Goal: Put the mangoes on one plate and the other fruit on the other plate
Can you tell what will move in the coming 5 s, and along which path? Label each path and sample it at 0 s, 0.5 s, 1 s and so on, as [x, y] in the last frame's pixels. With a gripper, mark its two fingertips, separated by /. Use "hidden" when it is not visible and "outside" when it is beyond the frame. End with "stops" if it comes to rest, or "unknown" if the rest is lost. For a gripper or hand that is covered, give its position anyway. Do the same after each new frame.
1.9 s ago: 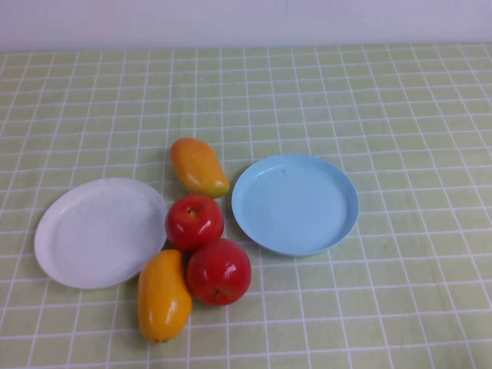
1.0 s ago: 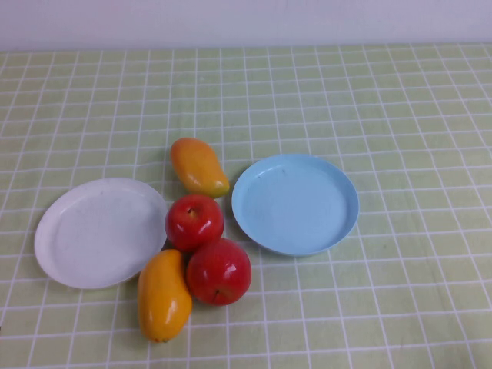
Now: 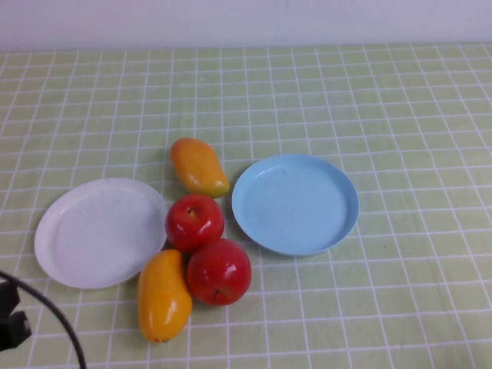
red apple: [219, 271] [219, 271] [219, 271] [221, 272] [223, 274] [226, 274] [181, 248] [137, 222] [92, 196] [95, 220] [89, 223]
robot's left gripper: [3, 296]/[3, 296] [111, 234]/[111, 234] [229, 255]/[229, 255] [196, 253]/[246, 273] [198, 257]/[252, 267] [199, 266]/[252, 276] [202, 267]/[248, 277] [188, 217]/[237, 230] [64, 186]/[114, 195] [71, 212]/[114, 224] [63, 177]/[115, 190]

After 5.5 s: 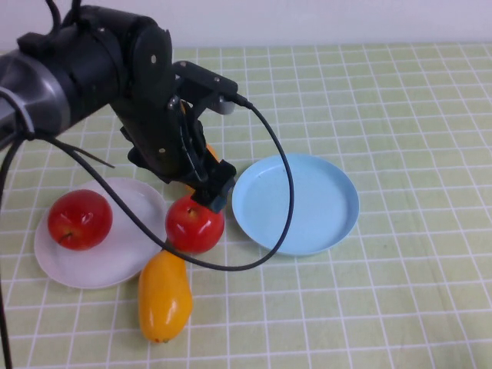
red apple: [80, 220] [82, 222] [82, 221] [81, 222] [79, 222] [80, 222] [69, 221] [55, 219] stops
red apple: [194, 223] [194, 223] [194, 220] [192, 219] [168, 207] [143, 209] [137, 213] [136, 218] stops
robot's left gripper: [175, 178]/[217, 204] [184, 189]/[222, 216] [180, 196]/[216, 223] [181, 198]/[213, 222] [158, 173]/[195, 195] [128, 186]/[165, 204] [117, 188]/[158, 209] [78, 156]/[130, 176] [37, 226]/[38, 227] outside outside

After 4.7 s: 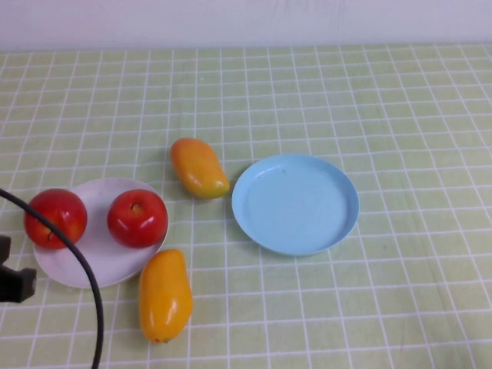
robot's right gripper: outside outside outside outside outside outside outside outside [333, 242]/[333, 242] [168, 298]/[204, 282] [137, 288]/[191, 269]

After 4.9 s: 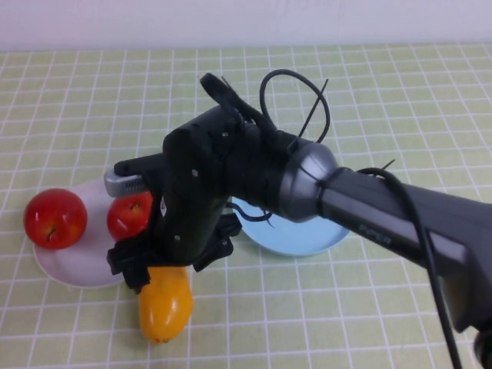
yellow mango: [165, 295] [175, 289] [211, 222] [266, 195] [270, 199] stops
orange mango with reddish end: hidden hidden [198, 168] [198, 168] [198, 168] [198, 168] [199, 167] [201, 166] [208, 165] [278, 105] [290, 137]
robot's right gripper: [135, 284]/[190, 266] [145, 300]/[195, 279] [165, 242]/[205, 222] [258, 192]/[293, 181] [244, 197]/[289, 181] [182, 147]/[220, 125] [177, 163]/[212, 141] [181, 178]/[214, 157] [188, 177]/[217, 156] [251, 116]/[294, 101] [302, 192]/[343, 182]

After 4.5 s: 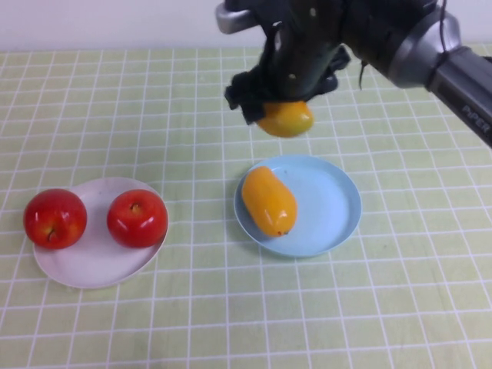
orange mango with reddish end: [278, 105] [290, 137] [303, 170] [315, 203] stops
robot's right gripper: [251, 116]/[294, 101] [302, 192]/[343, 182] [293, 187]/[341, 177] [388, 170]/[394, 169] outside outside outside outside outside stops

